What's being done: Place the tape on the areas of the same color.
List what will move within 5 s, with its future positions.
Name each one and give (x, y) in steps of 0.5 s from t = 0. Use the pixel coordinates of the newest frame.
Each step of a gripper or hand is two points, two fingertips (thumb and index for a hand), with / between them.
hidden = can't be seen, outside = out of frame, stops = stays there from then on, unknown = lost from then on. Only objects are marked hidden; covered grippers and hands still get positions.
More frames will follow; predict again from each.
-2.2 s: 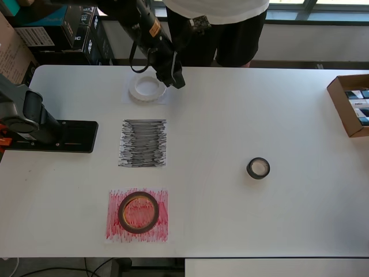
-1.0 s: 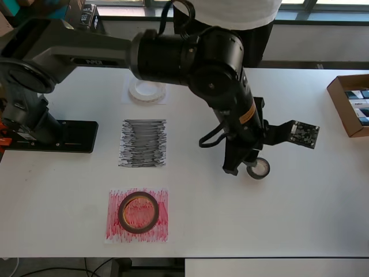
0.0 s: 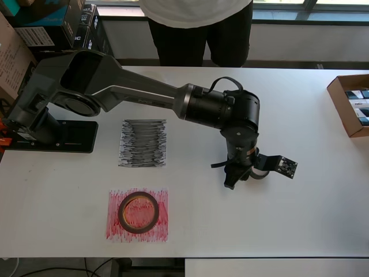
black tape roll: (258, 168) (258, 168) (258, 168) (258, 168) (258, 168) (258, 168) (257, 169) (257, 169) (255, 164) (250, 150) (244, 127)
hand on the left: outside outside outside outside outside (178, 104)/(168, 112) (163, 131)/(148, 133) (150, 127)/(133, 132) (148, 127)/(130, 127) (147, 113)/(130, 118) (151, 102)/(133, 117)
robot's right gripper: (244, 164)/(242, 173) (242, 164)/(239, 172) (260, 164)/(256, 172) (259, 169)/(255, 177) (258, 168)/(255, 175) (259, 166)/(256, 174) (256, 169)/(252, 176) (254, 174)/(252, 177) (253, 170)/(252, 172) (247, 150)/(247, 152) (241, 132)/(242, 134)

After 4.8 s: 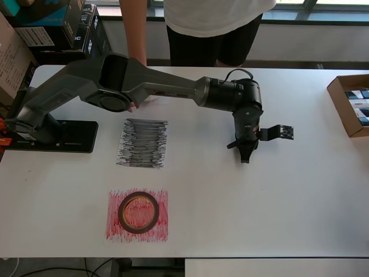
black tape roll: (247, 140) (239, 117) (226, 106) (200, 104) (169, 108) (155, 119) (148, 129) (143, 132) (144, 136) (145, 140) (143, 141)
hand on the left: (148, 98)/(131, 111) (148, 96)/(133, 110) (140, 80)/(129, 91) outside (164, 21)/(161, 26) (163, 19)/(163, 22) (162, 20)/(163, 24) (162, 20)/(163, 25) (164, 17)/(162, 20) (166, 16)/(161, 15) (171, 22)/(166, 19)
robot's right gripper: (246, 146)/(246, 148) (244, 116)/(245, 118) (225, 111)/(226, 113) (202, 104)/(203, 106) (165, 111)/(166, 113) (158, 122)/(159, 123) (147, 134)/(147, 136) (144, 136)/(145, 138) (141, 141)/(141, 143) (145, 144)/(146, 146) (145, 144)/(146, 146)

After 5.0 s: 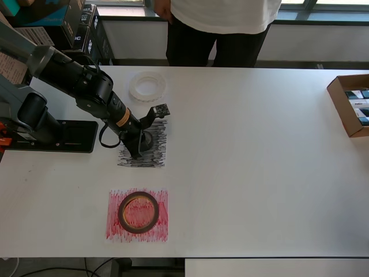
hand on the left: (171, 23)/(166, 19) (168, 22)/(163, 20) (173, 25)/(168, 23) (178, 29)/(173, 26) (177, 16)/(172, 13) (140, 10)/(135, 12) outside outside outside (116, 32)/(112, 42) outside
hand on the right: outside outside outside outside outside outside outside outside outside (234, 24)/(238, 28) (258, 40)/(261, 43)
robot's right gripper: (145, 144)/(146, 146) (144, 143)/(146, 147) (155, 140)/(157, 145) (147, 91)/(149, 95) (102, 63)/(102, 64) (88, 67)/(88, 67) (86, 77)/(86, 77) (91, 82)/(91, 83) (92, 83)/(92, 83) (101, 95)/(101, 95) (101, 94)/(101, 94)

